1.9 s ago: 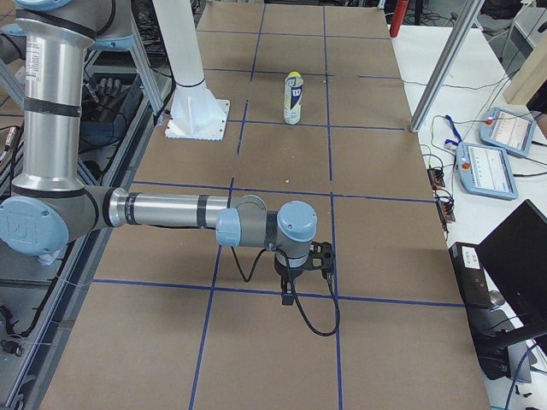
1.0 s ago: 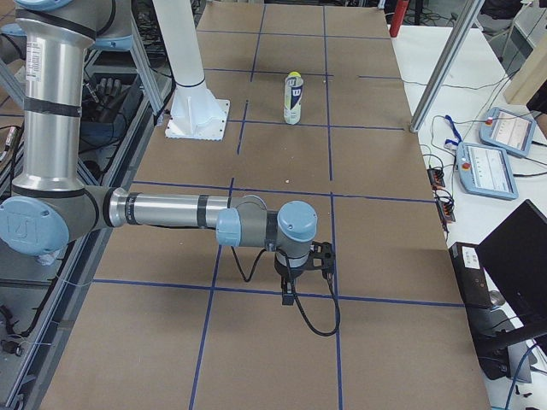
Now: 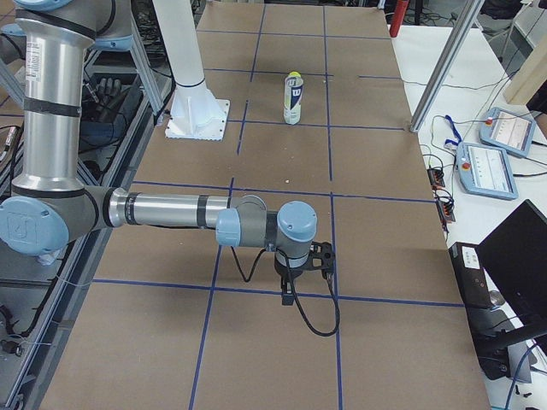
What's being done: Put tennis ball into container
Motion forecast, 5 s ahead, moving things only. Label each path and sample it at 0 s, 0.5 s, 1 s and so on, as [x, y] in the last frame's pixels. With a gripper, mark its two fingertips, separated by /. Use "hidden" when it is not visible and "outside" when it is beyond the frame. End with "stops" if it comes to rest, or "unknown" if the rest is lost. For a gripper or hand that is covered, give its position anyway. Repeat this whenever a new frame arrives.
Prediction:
yellow tennis ball: [294, 79] [294, 79] [294, 79] [294, 79] [294, 79] [294, 79] [294, 77] [293, 72] [293, 63] [295, 52] [298, 50]
right gripper: outside outside [314, 41]/[313, 37] [307, 61]/[306, 56] [301, 78]/[299, 71] [298, 80]/[296, 73] [296, 80]/[294, 74] [295, 75]/[293, 69] [297, 67]/[293, 61] [300, 57]/[294, 50] [304, 55]/[296, 48]

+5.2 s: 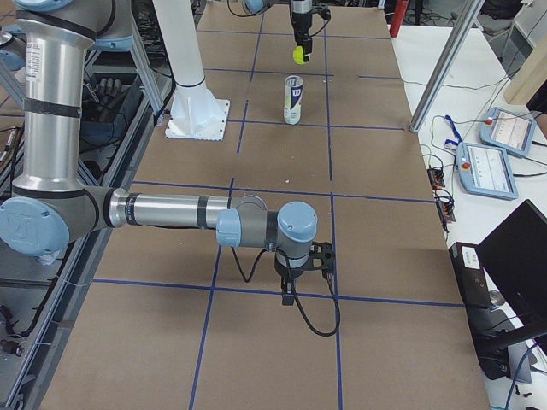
yellow tennis ball: [301, 56] [299, 65] [297, 75] [295, 84] stops
right gripper: [307, 61]/[299, 53] [305, 66]/[297, 57] [303, 71]/[295, 62] [301, 77]/[293, 67] [303, 65]/[299, 58] [307, 53]/[306, 49] outside outside outside outside outside

